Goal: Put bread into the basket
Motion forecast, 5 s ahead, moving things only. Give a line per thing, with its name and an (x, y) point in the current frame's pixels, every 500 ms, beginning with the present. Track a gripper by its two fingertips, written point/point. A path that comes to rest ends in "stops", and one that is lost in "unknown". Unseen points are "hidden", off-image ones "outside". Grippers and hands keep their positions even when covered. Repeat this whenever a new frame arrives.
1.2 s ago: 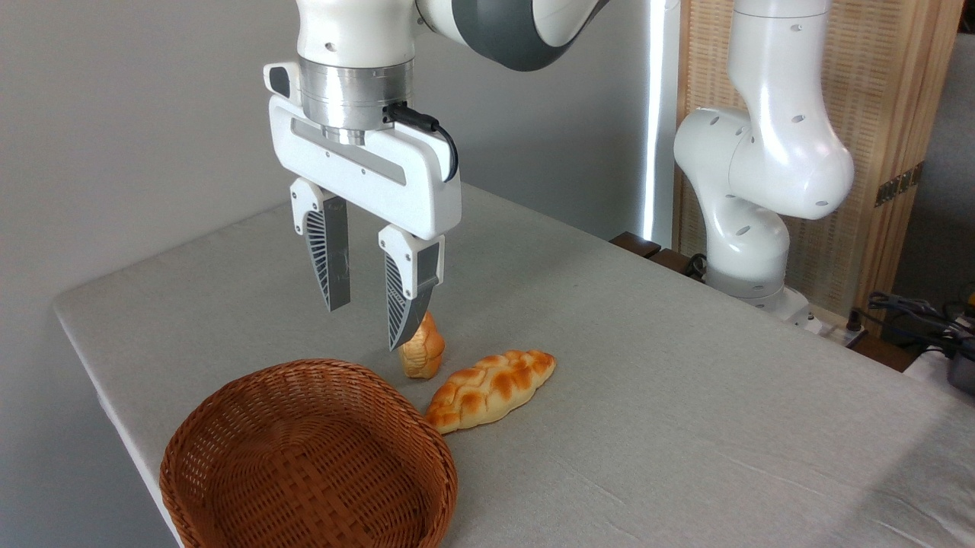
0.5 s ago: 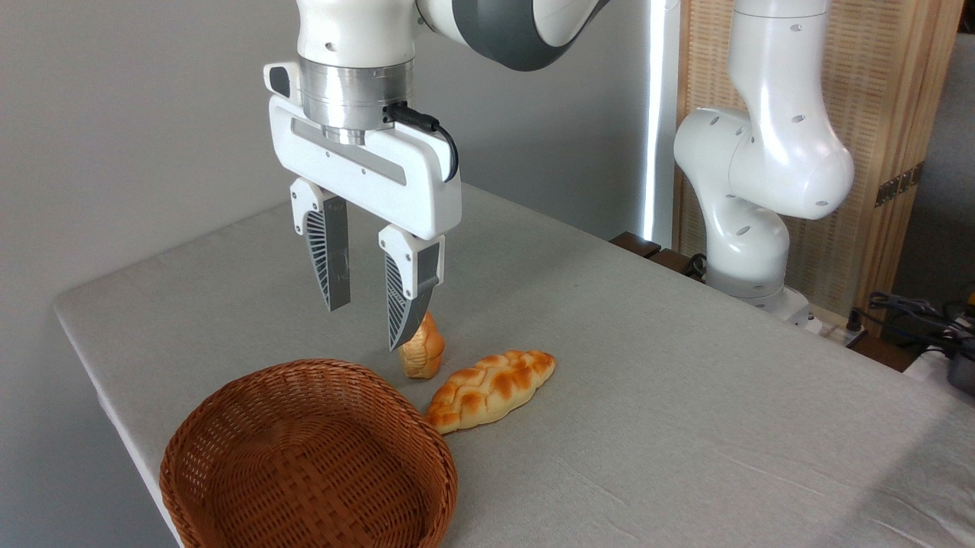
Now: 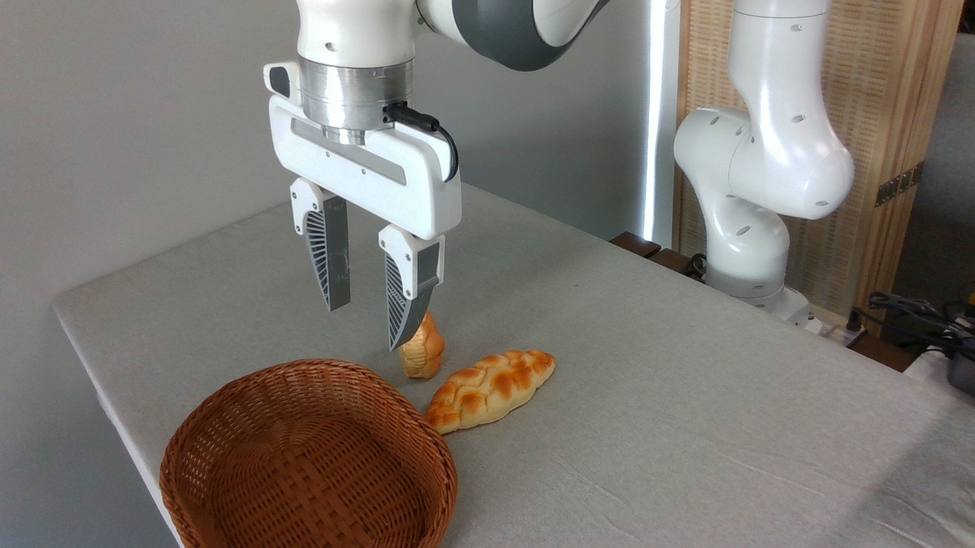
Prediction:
small round bread roll: (419, 341) (419, 341) (419, 341) (419, 341) (419, 340) (421, 337) (420, 340) (419, 341) (416, 341) (376, 311) (328, 339)
robot gripper: (337, 309)/(398, 349) (339, 313)/(398, 352) (347, 317)/(404, 353) (376, 319)/(430, 347) (400, 322)/(451, 344) (404, 326)/(447, 348) (405, 329)/(437, 346) (402, 329)/(434, 347) (401, 327)/(428, 344) (360, 288)/(385, 307) (312, 317)/(341, 338)

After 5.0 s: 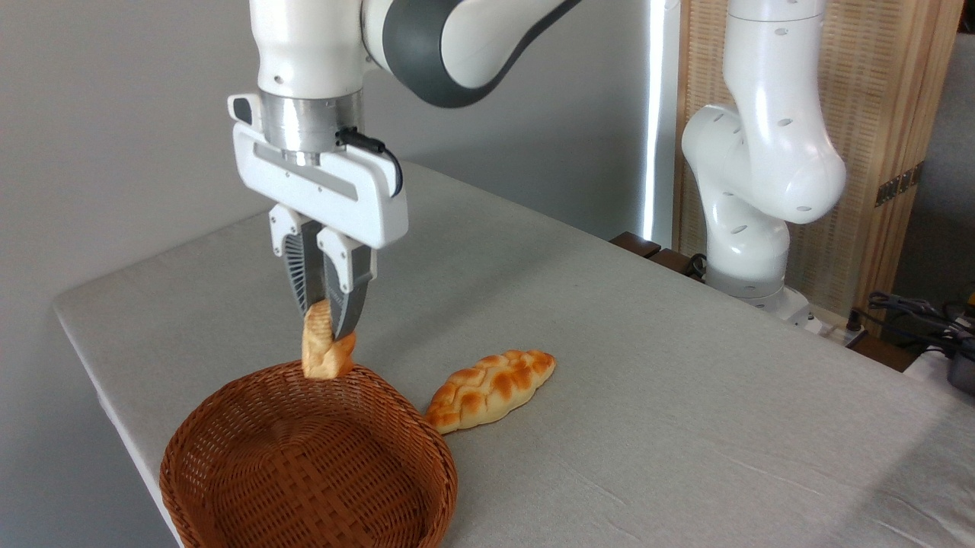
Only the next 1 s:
small round bread roll: (328, 339) (311, 400) (259, 479)
robot gripper: (312, 317)/(341, 338) (276, 356)/(312, 381) (271, 352)/(308, 378)

